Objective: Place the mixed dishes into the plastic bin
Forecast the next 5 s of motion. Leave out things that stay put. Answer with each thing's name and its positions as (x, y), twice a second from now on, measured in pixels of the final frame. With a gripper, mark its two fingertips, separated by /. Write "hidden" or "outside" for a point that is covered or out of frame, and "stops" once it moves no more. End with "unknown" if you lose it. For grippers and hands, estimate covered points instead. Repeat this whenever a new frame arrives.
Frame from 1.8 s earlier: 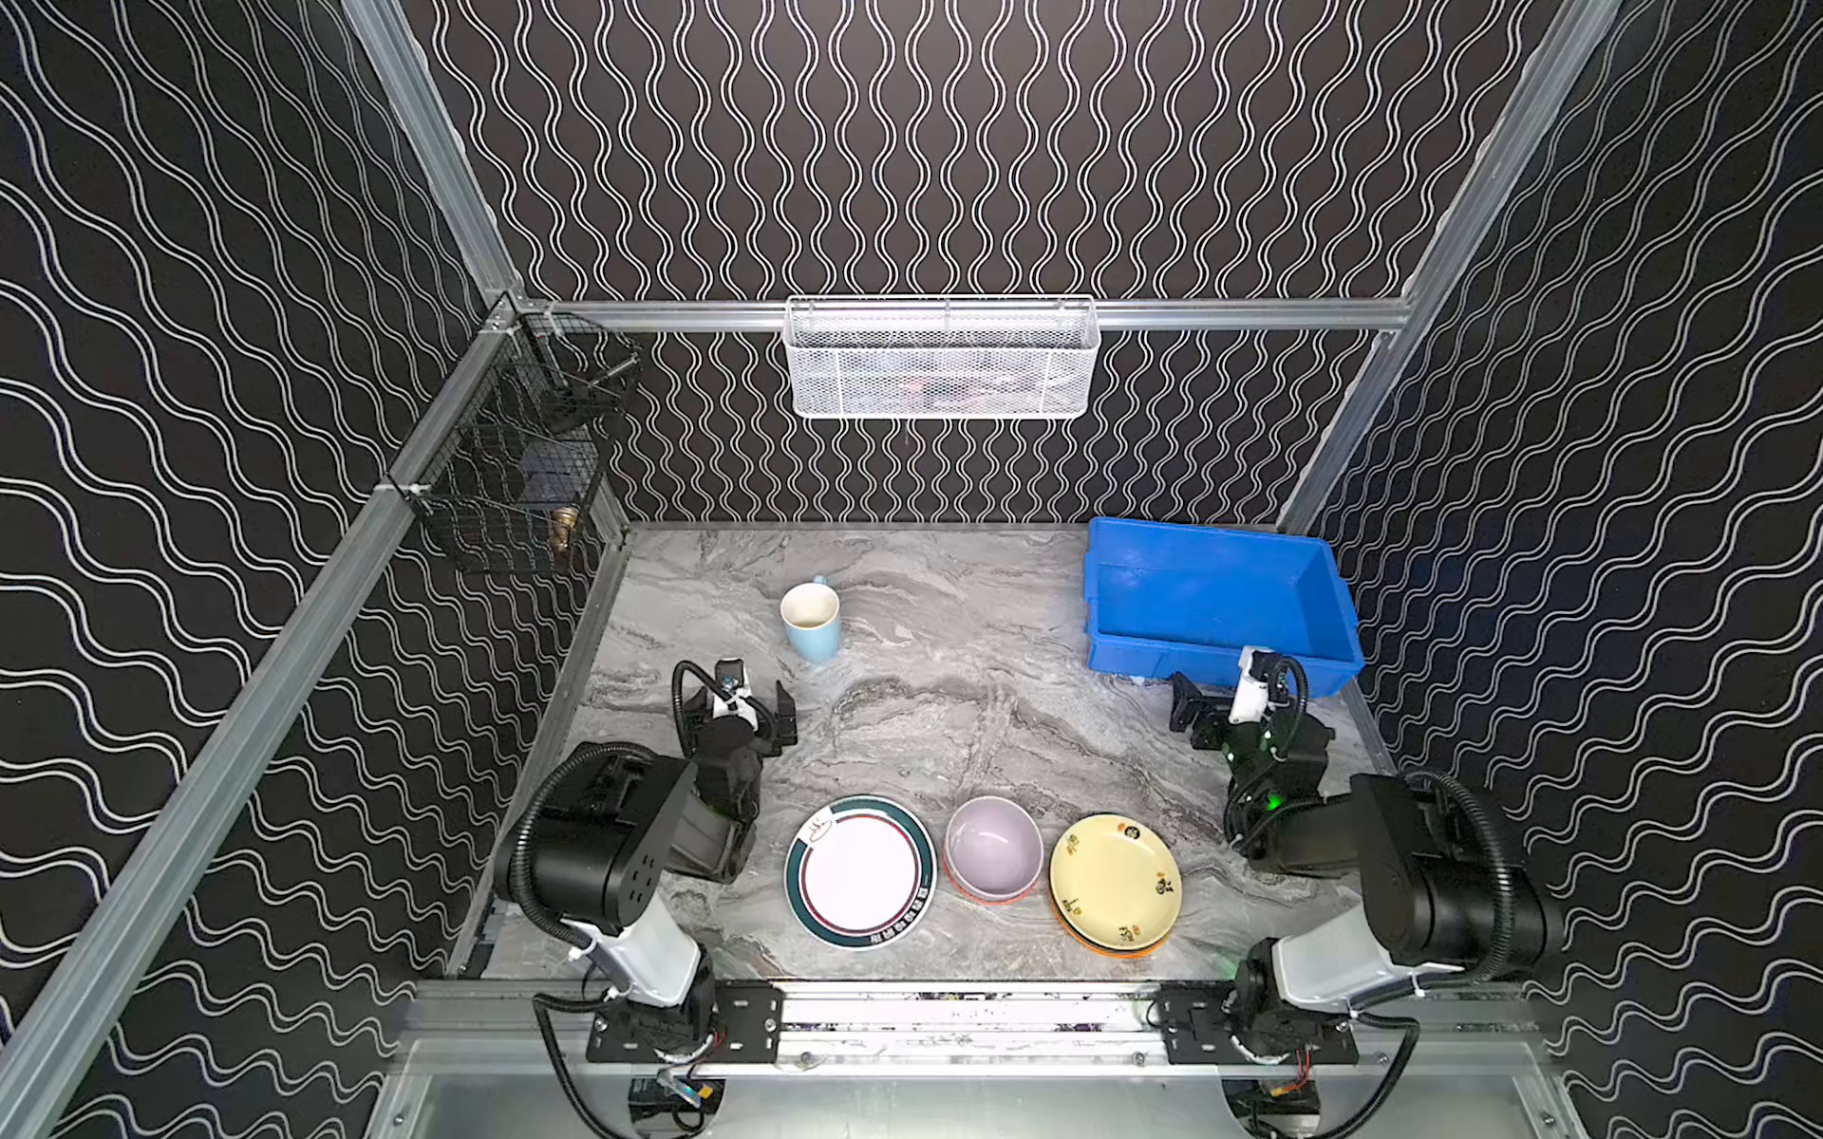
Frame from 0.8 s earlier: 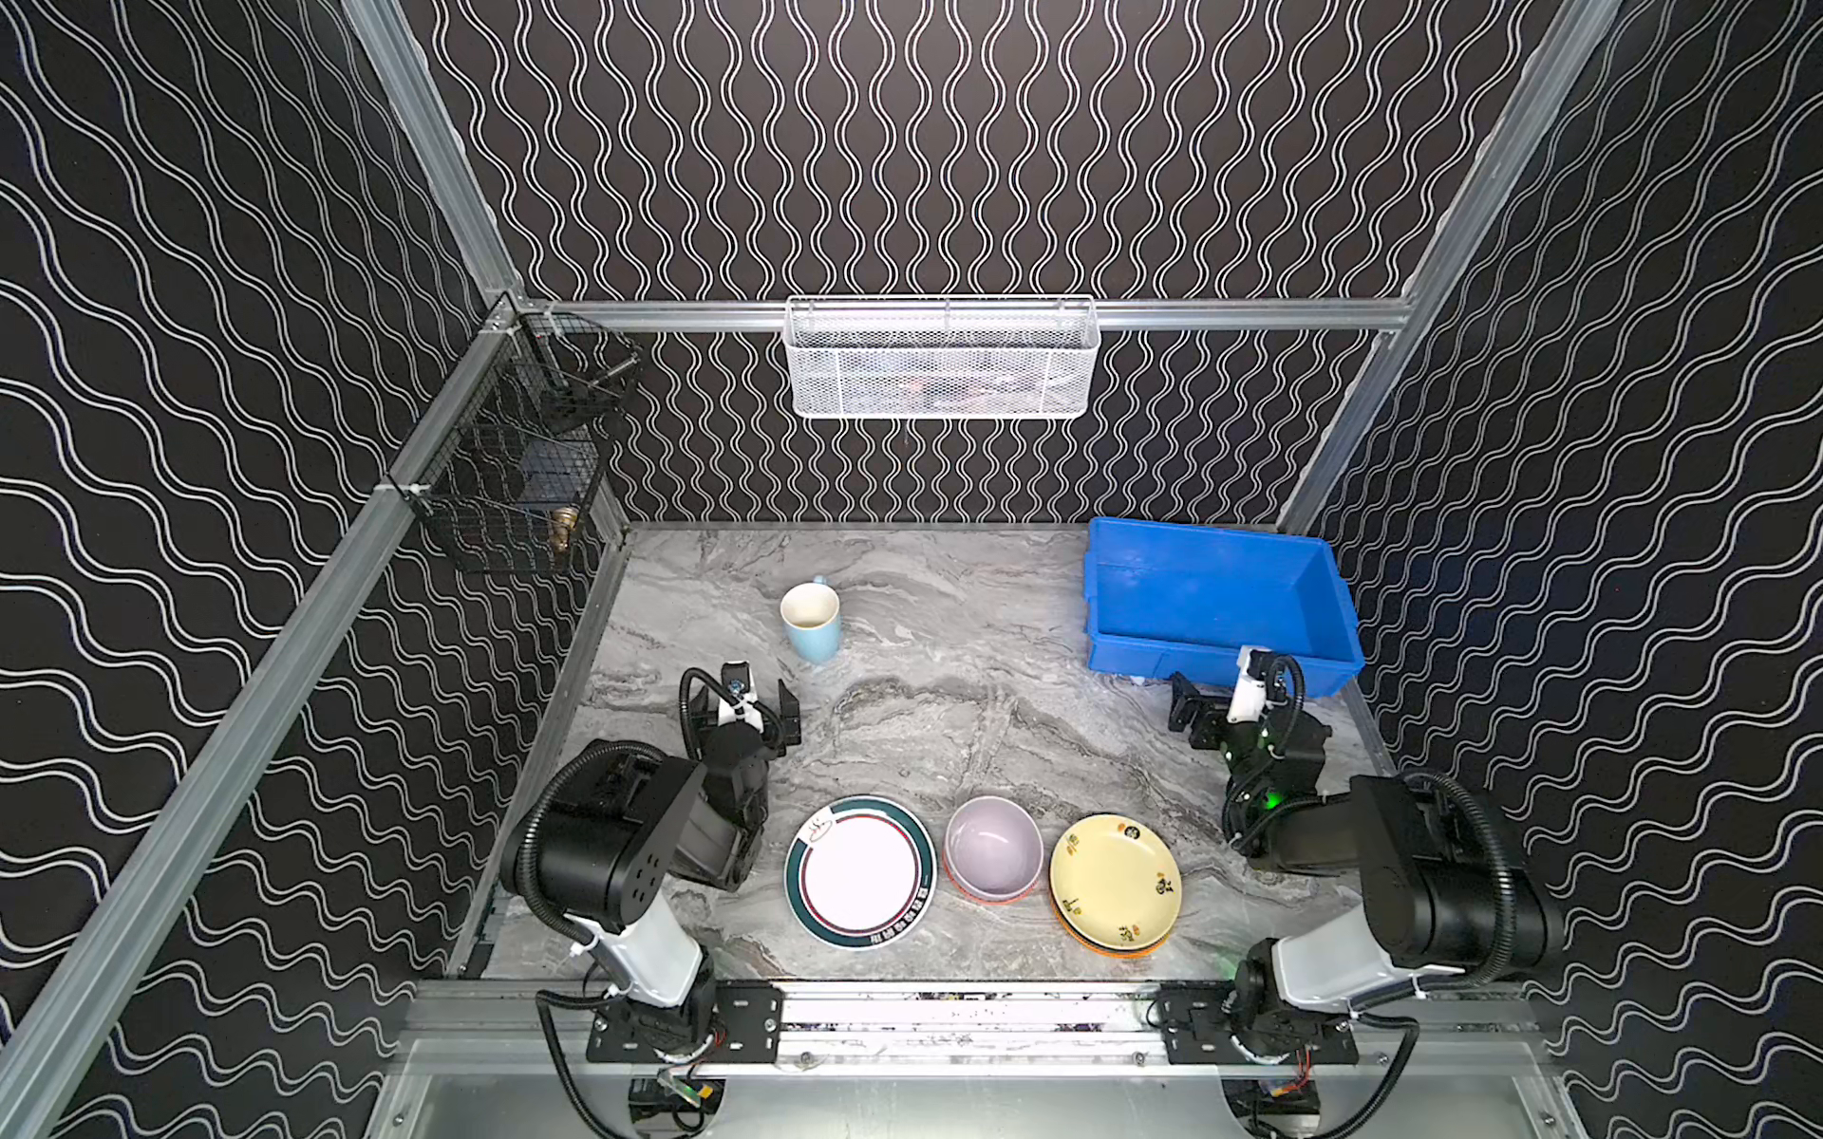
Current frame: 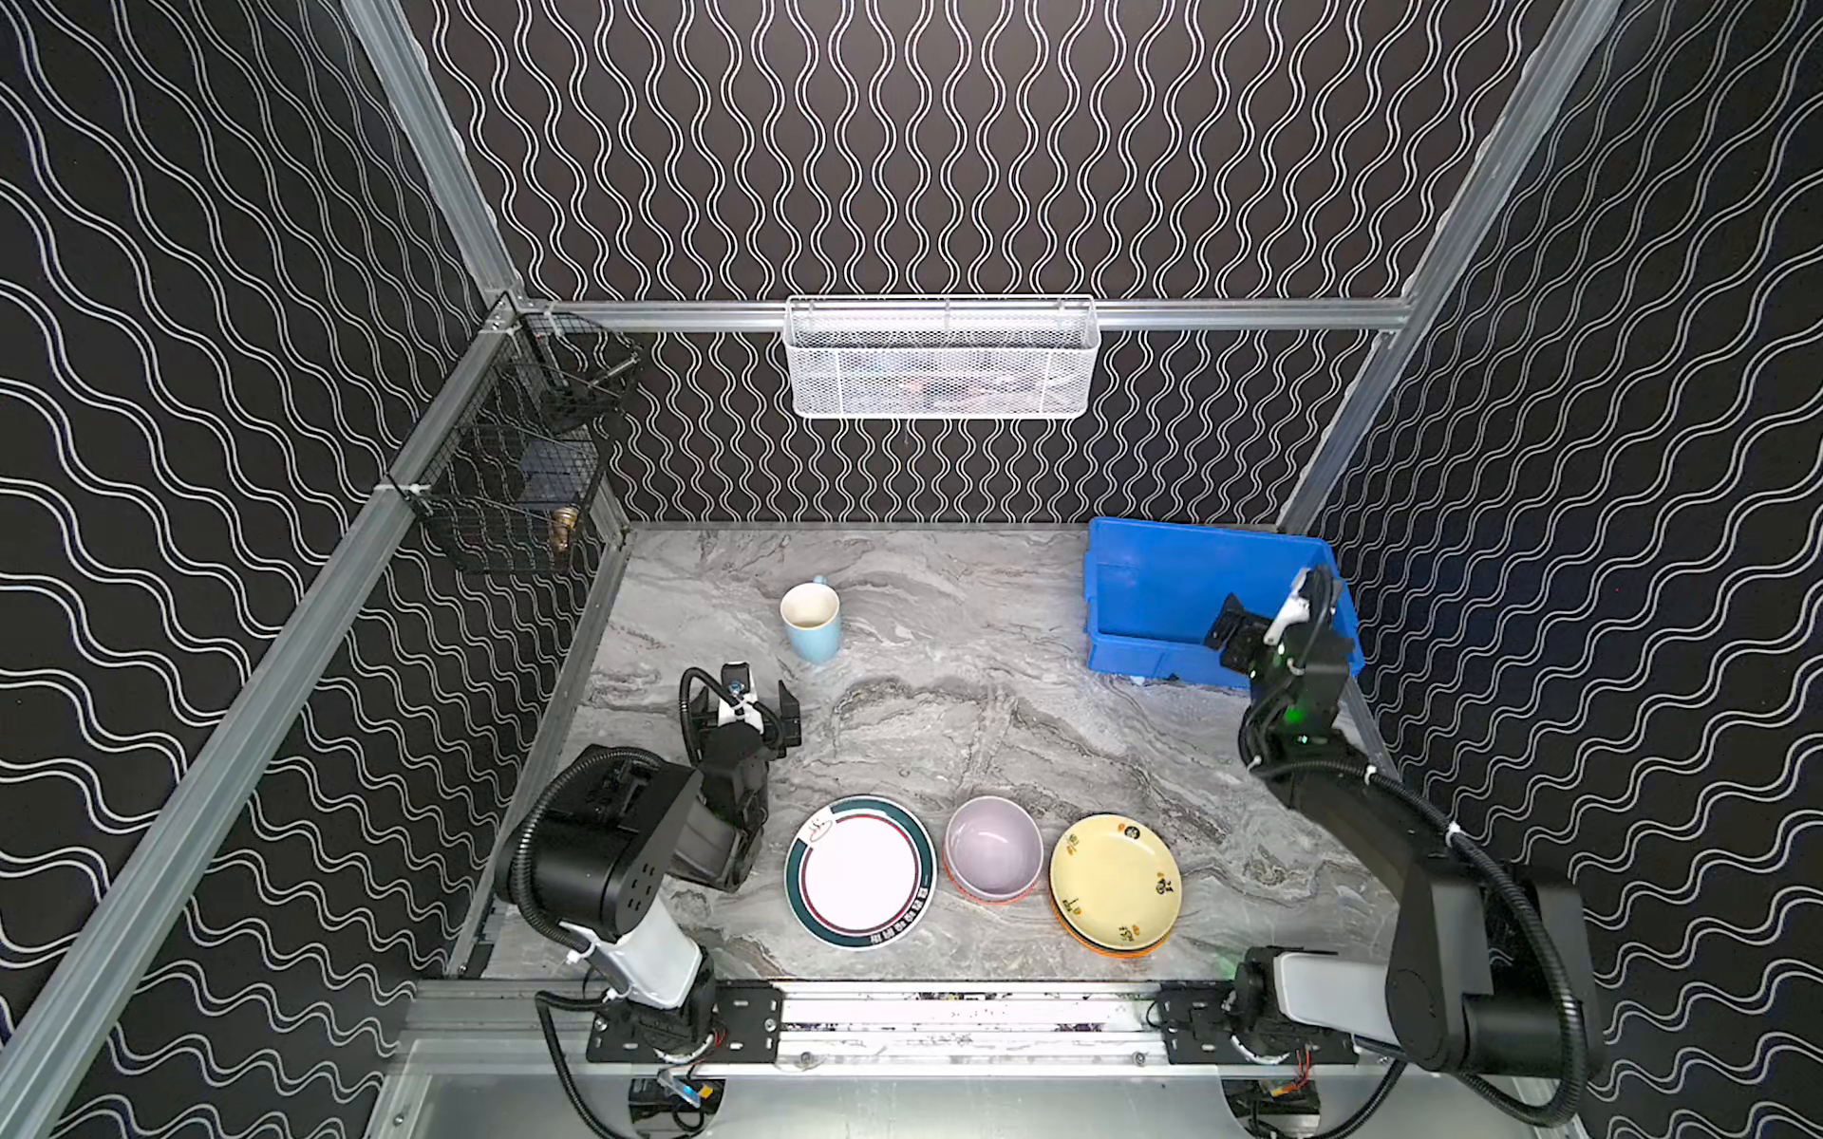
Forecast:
blue plastic bin: (1219, 604) (1219, 604) (1211, 608) (1203, 612) (1175, 619) (1087, 637) (1052, 647) (1031, 652) stops
robot's left gripper: (709, 689)/(778, 683) (710, 691)/(779, 686) (712, 681)/(780, 676) (758, 573)/(836, 582) (730, 620)/(812, 622) (718, 662)/(800, 661) (712, 675)/(794, 674) (745, 671)/(822, 672) (767, 676)/(841, 678) stops
robot's right gripper: (1230, 601)/(1304, 622) (1163, 563)/(1228, 582) (1089, 588)/(1149, 597) (1073, 606)/(1123, 613) (1002, 629)/(1051, 630) (901, 666)/(948, 660) (864, 690)/(912, 679) (960, 693)/(1014, 676) (1034, 817)/(1074, 810) (1024, 850)/(1050, 844) (1028, 840)/(1041, 837)

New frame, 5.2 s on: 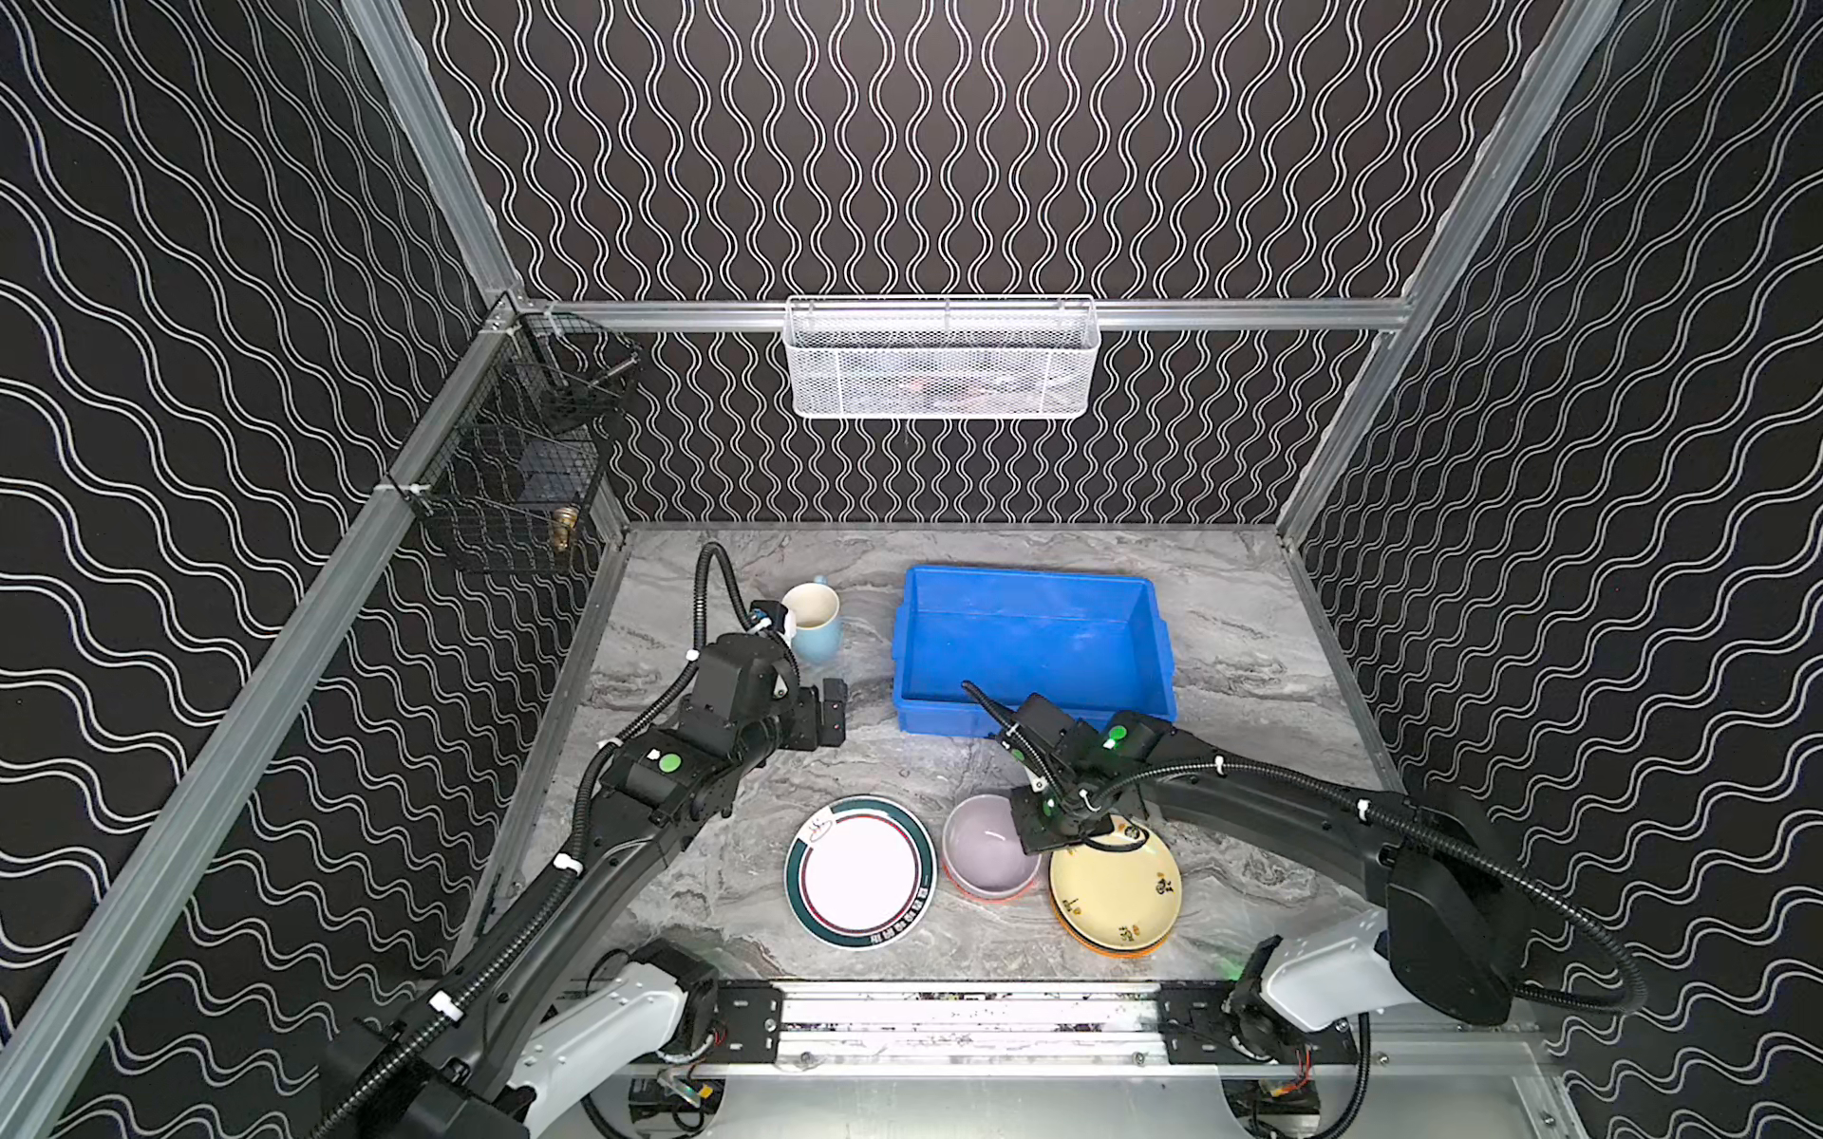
lilac bowl: (988, 843) (983, 817) (963, 720) (957, 680) (951, 640) (949, 623) stops
red patterned bowl: (991, 851) (986, 843) (986, 843) (986, 843) (986, 843) (986, 843) (986, 843) (985, 843) (983, 843) (980, 846) (976, 736)
robot's right gripper: (1032, 835)/(1036, 834) (1026, 809)/(1028, 809) (1008, 714)/(1010, 714) (1014, 613)/(1016, 612) (991, 626)/(993, 626) (973, 624)/(992, 624) (998, 615)/(1030, 612) (1029, 828)/(1064, 819) (1006, 847)/(1034, 841) (1019, 841)/(1023, 840) (1016, 735)/(1020, 735)

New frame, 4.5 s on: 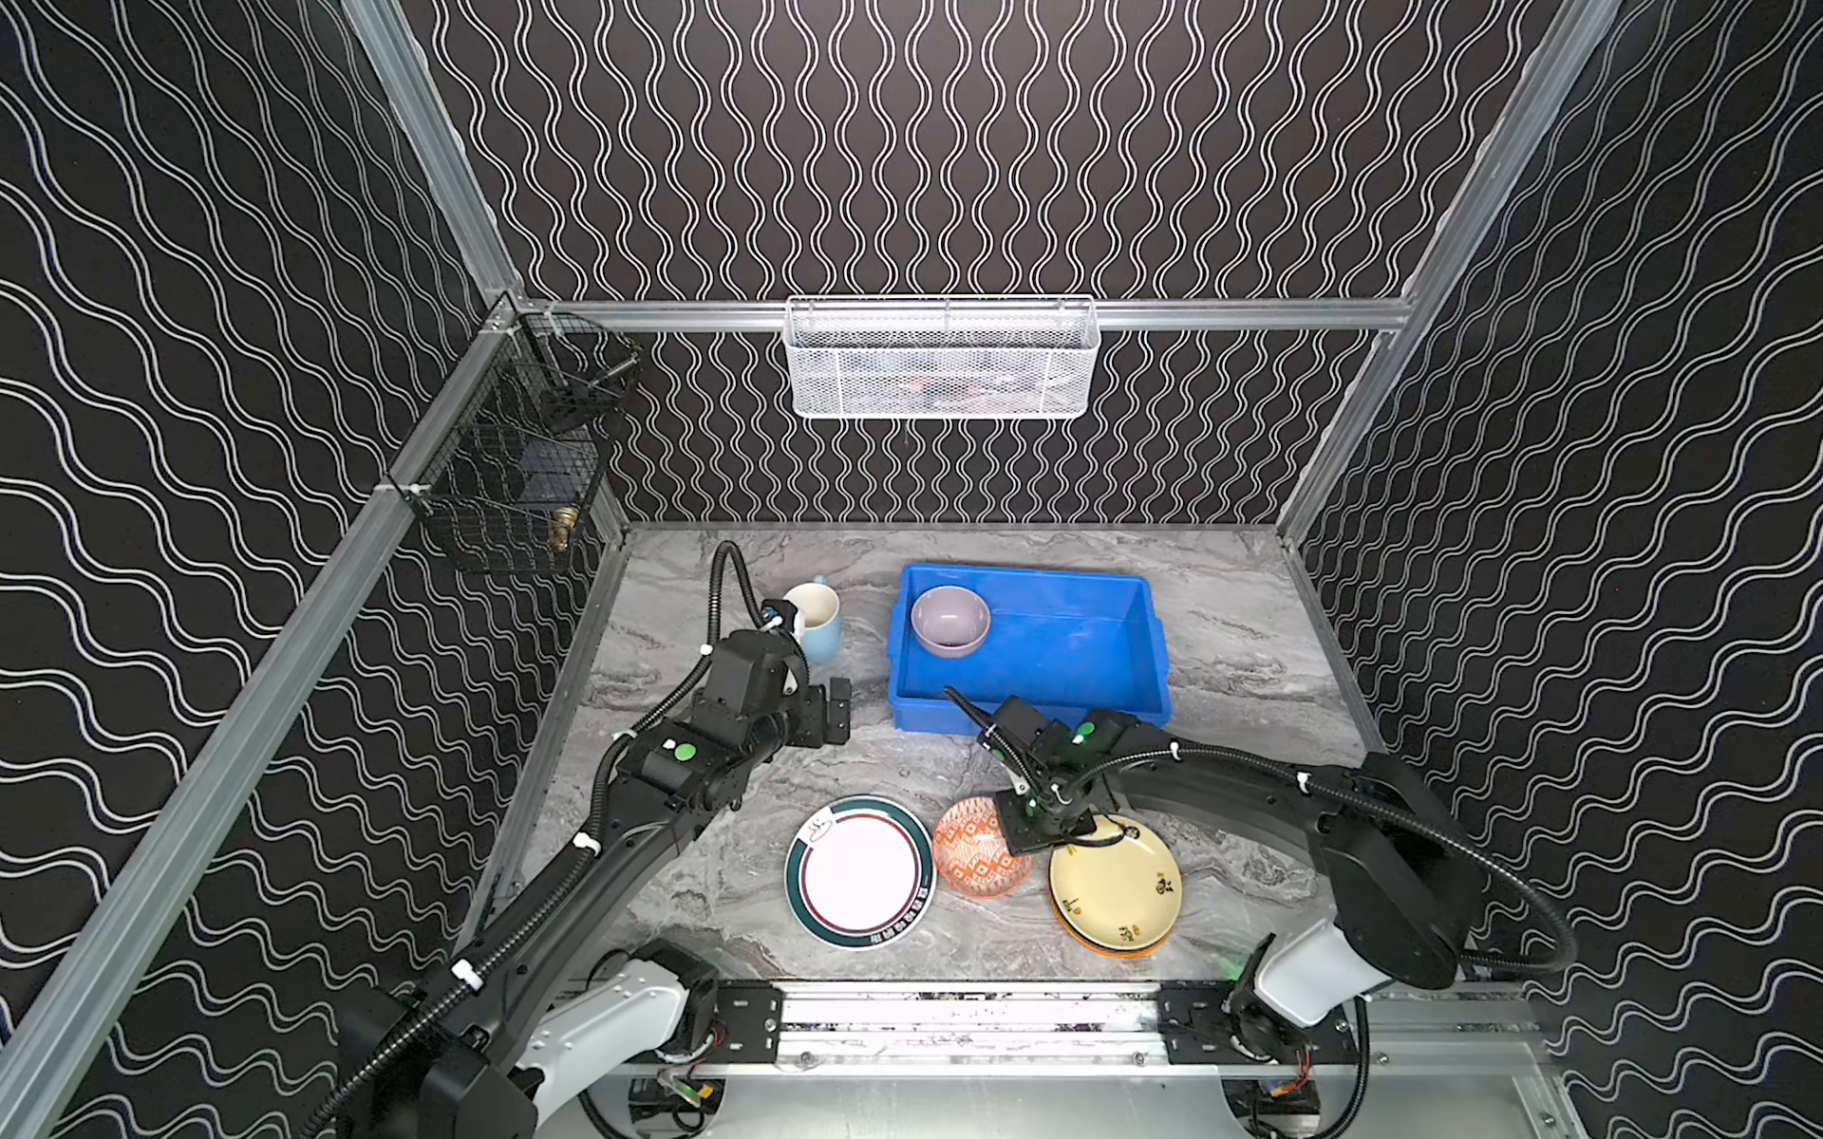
red patterned bowl: (980, 846) (976, 736) (972, 626) (958, 606) (952, 618) stops
robot's left gripper: (775, 683)/(848, 689) (774, 674)/(847, 680) (783, 662)/(856, 670) (783, 662)/(857, 670) (785, 665)/(858, 673) (783, 667)/(856, 675) (782, 669)/(855, 677) (793, 675)/(864, 681) (892, 736)/(961, 752) (954, 816)/(1030, 847) (879, 828)/(958, 845)
robot's right gripper: (1019, 841)/(1023, 840) (1016, 735)/(1020, 734) (1018, 615)/(1021, 615) (989, 600)/(992, 600) (982, 614)/(991, 614) (988, 610)/(1001, 609) (990, 618)/(999, 618) (1020, 616)/(1051, 614) (1131, 804)/(1181, 813) (1136, 874)/(1194, 897) (1124, 872)/(1181, 896)

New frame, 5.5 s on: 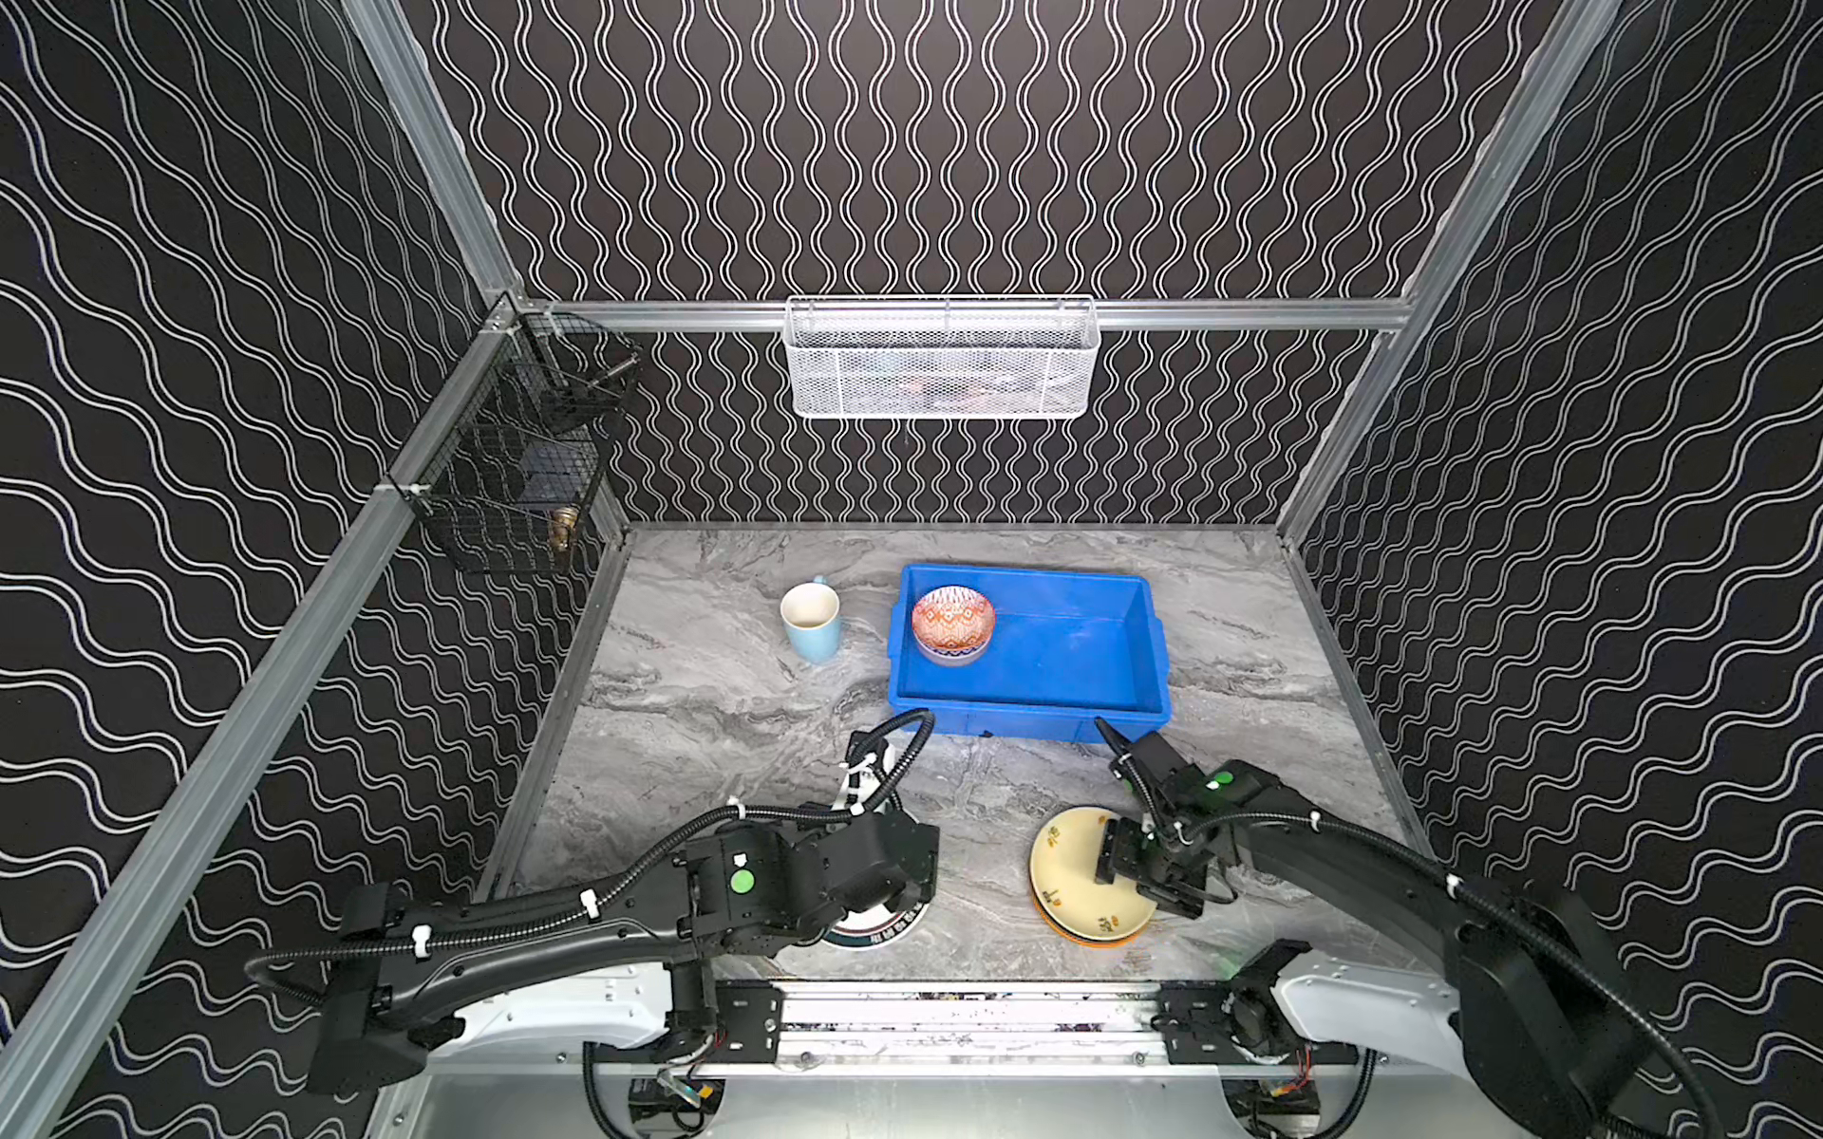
yellow plate: (1094, 871) (1020, 843) (1019, 843) (1017, 843) (1019, 838) (1021, 833) (1024, 821) (1027, 803) (1034, 757) (1071, 666) (1082, 641)
orange plate: (1091, 883) (1020, 854) stops
robot's left gripper: (856, 819)/(937, 834) (849, 816)/(927, 830) (902, 829)/(960, 842) (916, 833)/(973, 843) (904, 817)/(964, 822) (900, 798)/(958, 801) (894, 786)/(953, 787) (894, 765)/(955, 766) (883, 732)/(956, 734) (874, 715)/(948, 718) (871, 705)/(946, 709)
robot's right gripper: (1099, 880)/(1153, 900) (1039, 840)/(1082, 851) (1068, 844)/(1093, 848) (1065, 840)/(1079, 841) (1078, 838)/(1084, 838) (1083, 828)/(1085, 828) (1087, 816)/(1089, 816) (1088, 803)/(1090, 803) (1096, 751)/(1098, 751) (1133, 669)/(1134, 669) (1135, 643)/(1137, 644)

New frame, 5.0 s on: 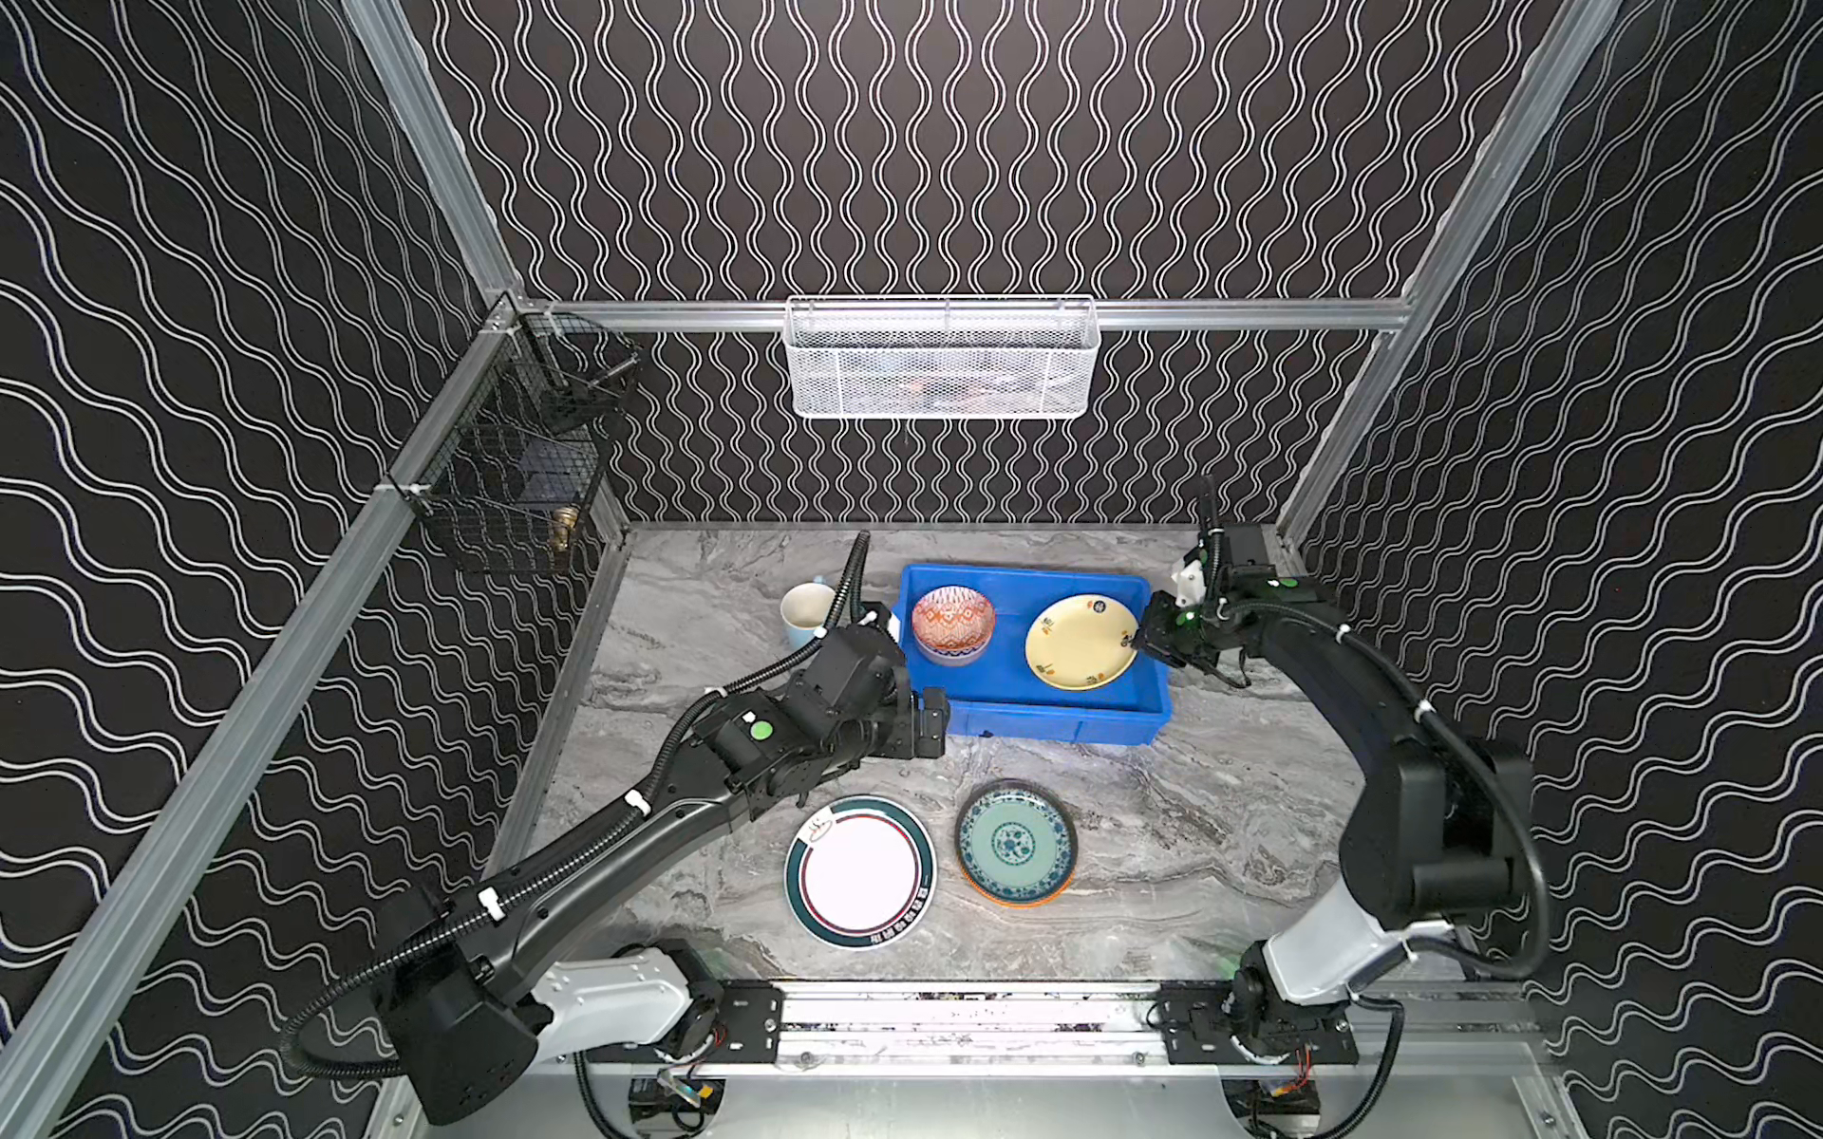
yellow plate: (1082, 641) (1056, 645) (1047, 648) stops
robot's left gripper: (871, 705)/(946, 709) (849, 695)/(921, 696) (839, 691)/(909, 691) (839, 698)/(908, 697) (827, 738)/(893, 730) (810, 775)/(876, 762) (804, 781)/(870, 768) (807, 783)/(873, 770) (818, 773)/(884, 761) (834, 762)/(899, 752) (839, 762)/(904, 752)
robot's right gripper: (1135, 643)/(1137, 644) (1107, 642)/(1109, 643) (1087, 644)/(1095, 648) (1096, 619)/(1116, 628) (1061, 770)/(1089, 774) (1070, 834)/(1092, 838) (1062, 834)/(1082, 837) (1059, 834)/(1069, 836) (1053, 824)/(1059, 825) (1066, 830)/(1072, 831) (1074, 828)/(1081, 829)

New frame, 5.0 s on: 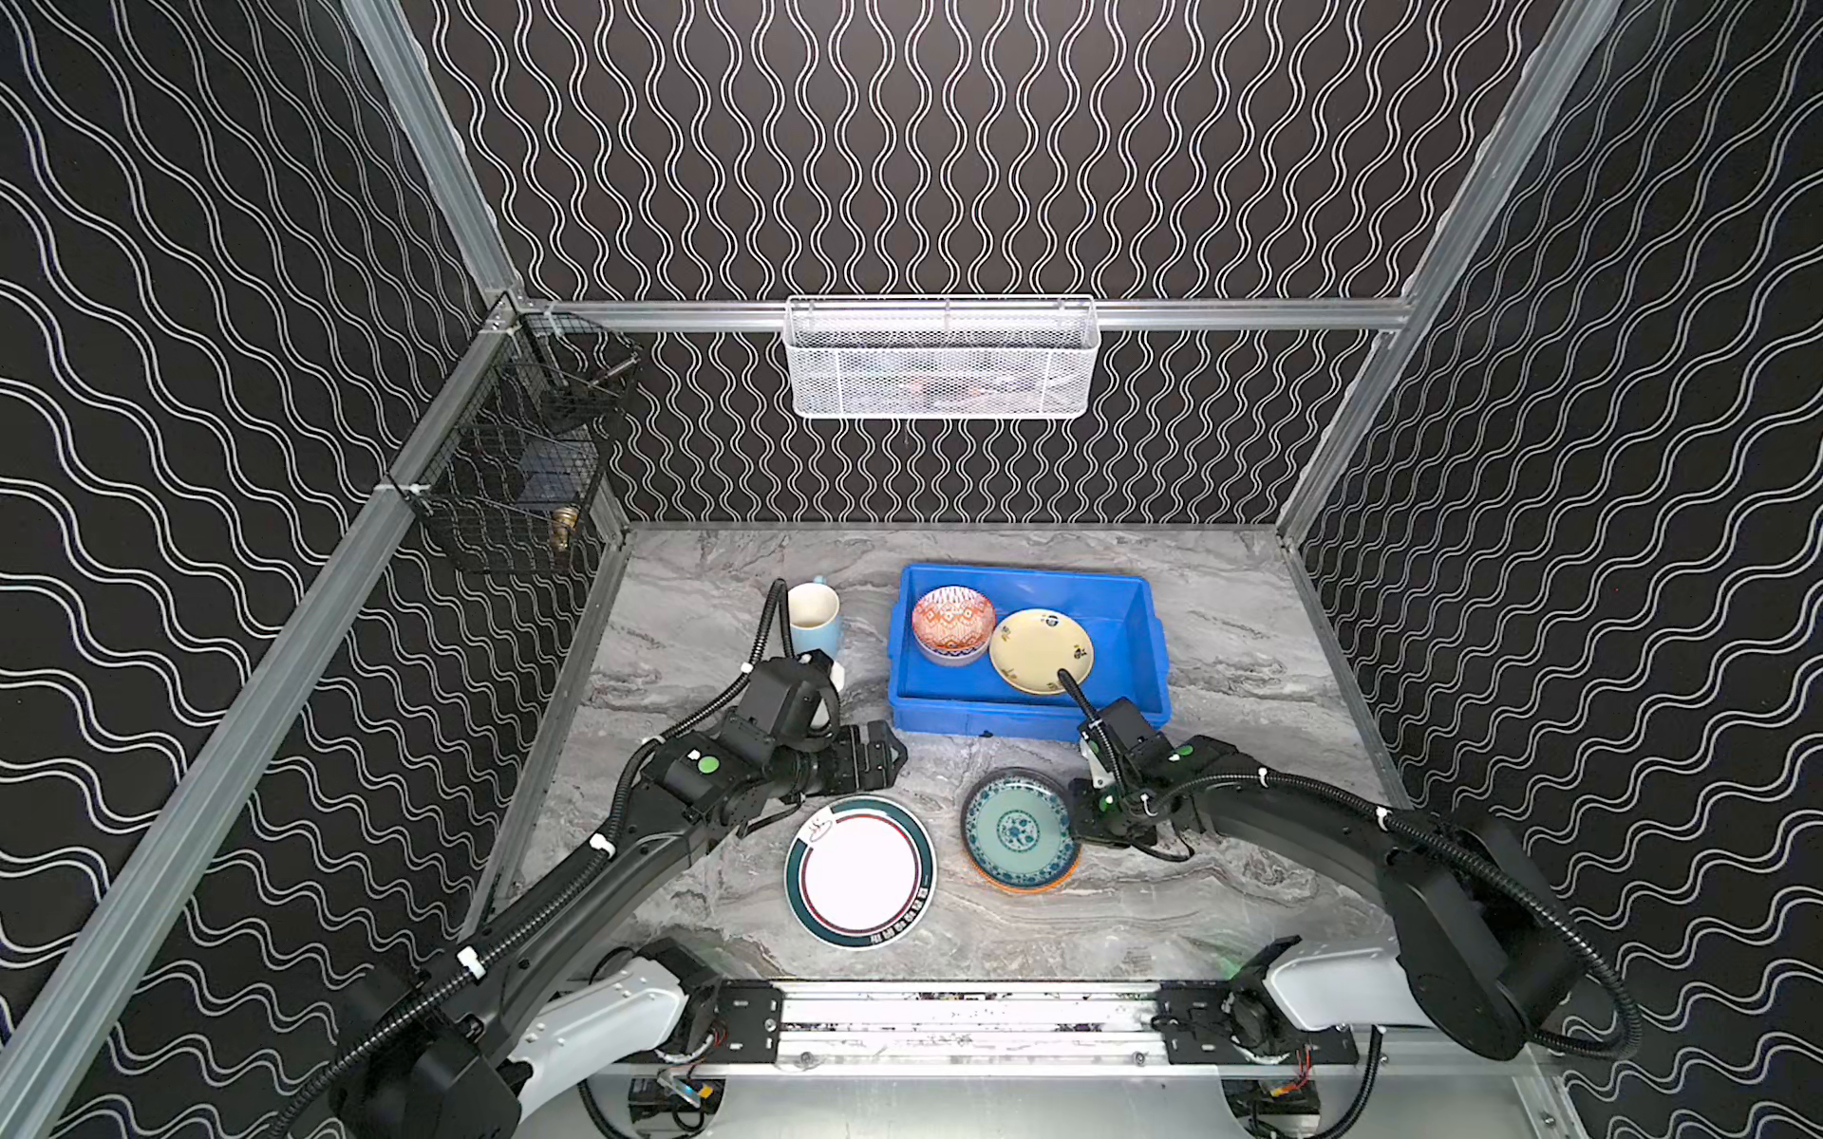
teal patterned plate: (1020, 826) (1031, 829) (1036, 826) (1029, 810) (1029, 759) (1057, 673) (1067, 639) (1044, 643) stops
robot's left gripper: (839, 762)/(904, 752) (847, 767)/(910, 757) (854, 760)/(917, 750) (855, 742)/(919, 736) (841, 734)/(908, 730) (841, 710)/(909, 710) (860, 691)/(927, 692) (854, 676)/(919, 675) (850, 680)/(914, 677) (842, 688)/(905, 685) (826, 722)/(890, 717)
robot's right gripper: (1074, 828)/(1081, 829) (1088, 827)/(1092, 827) (1092, 816)/(1095, 816) (1085, 796)/(1087, 796) (1087, 767)/(1089, 768) (1124, 665)/(1126, 665) (1117, 635)/(1119, 635) (1091, 633)/(1092, 634) (1073, 642)/(1089, 648) (1074, 629)/(1102, 637) (1058, 772)/(1096, 776)

